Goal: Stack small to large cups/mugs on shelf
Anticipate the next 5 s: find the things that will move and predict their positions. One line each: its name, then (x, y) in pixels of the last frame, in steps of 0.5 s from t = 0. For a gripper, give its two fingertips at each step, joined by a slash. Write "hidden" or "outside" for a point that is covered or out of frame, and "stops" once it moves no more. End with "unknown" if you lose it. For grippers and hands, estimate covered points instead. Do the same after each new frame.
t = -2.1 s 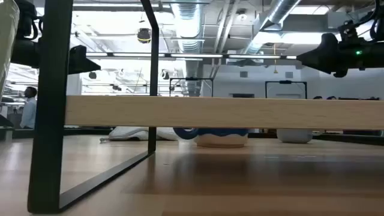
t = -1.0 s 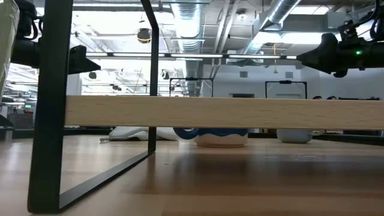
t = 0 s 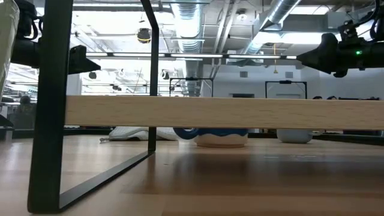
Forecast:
robot's left gripper: (95, 70)/(100, 69) (95, 70)/(100, 69) (95, 70)/(100, 69) (95, 70)/(100, 69) (95, 70)/(100, 69) (95, 70)/(100, 69) (95, 70)/(100, 69) (95, 70)/(100, 69) (95, 70)/(100, 69) (94, 61)/(100, 59) (102, 43)/(105, 42)
robot's right gripper: (298, 60)/(305, 65) (298, 60)/(305, 65) (298, 60)/(305, 65) (298, 60)/(305, 65) (298, 60)/(305, 65) (298, 60)/(305, 65) (298, 60)/(305, 65) (298, 61)/(305, 66) (299, 60)/(305, 66) (297, 69)/(304, 75) (297, 69)/(304, 75)

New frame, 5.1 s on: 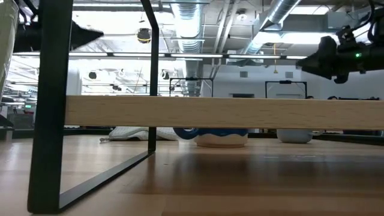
small white mug: (296, 124) (296, 124) (296, 124) (296, 124) (296, 124) (296, 124) (296, 124) (295, 124) (291, 118) (291, 94) (318, 68)
robot's left gripper: (100, 33)/(103, 32) (102, 31)/(106, 28) (112, 55)/(116, 54) (115, 59)/(118, 58) stops
robot's right gripper: (298, 64)/(304, 70) (300, 53)/(306, 60) (300, 60)/(305, 68) (291, 54)/(296, 66) (301, 83)/(310, 93) (314, 108)/(325, 113) (309, 123)/(320, 125) (309, 125)/(314, 126) (312, 124)/(315, 125) (307, 90)/(310, 91) (339, 53)/(344, 55)

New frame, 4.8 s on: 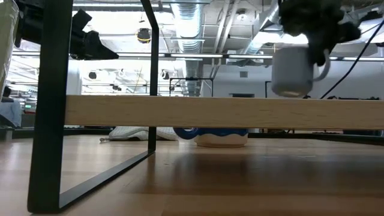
small white mug: (295, 72) (351, 62) (378, 62) hidden hidden hidden hidden hidden hidden hidden hidden
robot's left gripper: (115, 57)/(118, 57) (114, 61)/(118, 61) (114, 62)/(118, 61) (114, 62)/(118, 61) (114, 62)/(118, 61) (114, 62)/(118, 61) (114, 62)/(118, 61) (114, 62)/(118, 61) (113, 66)/(116, 66) stops
robot's right gripper: (316, 65)/(320, 67) outside outside outside outside outside outside (335, 17)/(358, 25) (240, 58)/(251, 64) (242, 96)/(252, 98) (227, 96)/(237, 100)

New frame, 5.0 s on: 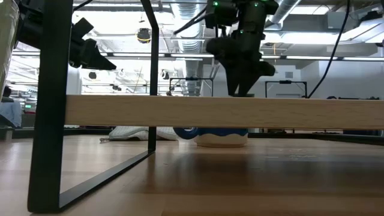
blue mug with tan base: (218, 123) (218, 123) (218, 123) (221, 123) (226, 122) (229, 105) (246, 67) (286, 42) (321, 51) (336, 56) (337, 57)
robot's right gripper: (227, 96)/(237, 100) (224, 100)/(234, 104) (226, 108)/(235, 111) (231, 124)/(239, 126) (232, 126)/(234, 126) (232, 109)/(233, 110) (241, 78)/(242, 78) (280, 62)/(280, 62) (310, 75)/(309, 76) (317, 88)/(314, 89) (311, 90)/(308, 90)

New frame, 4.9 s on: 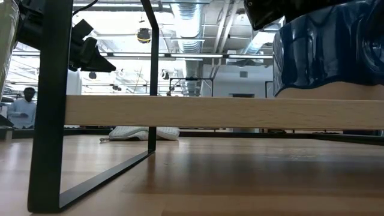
robot's right gripper: (313, 90)/(310, 90) (312, 90)/(309, 90) (305, 90)/(303, 89) (305, 88)/(303, 88) (306, 68)/(304, 69) (294, 35)/(293, 38) (253, 30)/(253, 33) (239, 34)/(240, 33) (251, 16)/(253, 16) (266, 36)/(267, 37) (263, 41)/(265, 42)

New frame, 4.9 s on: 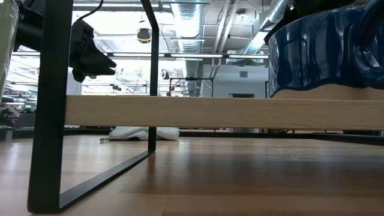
robot's left gripper: (115, 72)/(116, 66) (115, 73)/(116, 68) (117, 68)/(116, 61) (117, 60)/(109, 47) (109, 39)/(91, 22) (85, 38)/(54, 6) (26, 39)/outside (7, 64)/outside (5, 66)/outside (5, 66)/outside outside

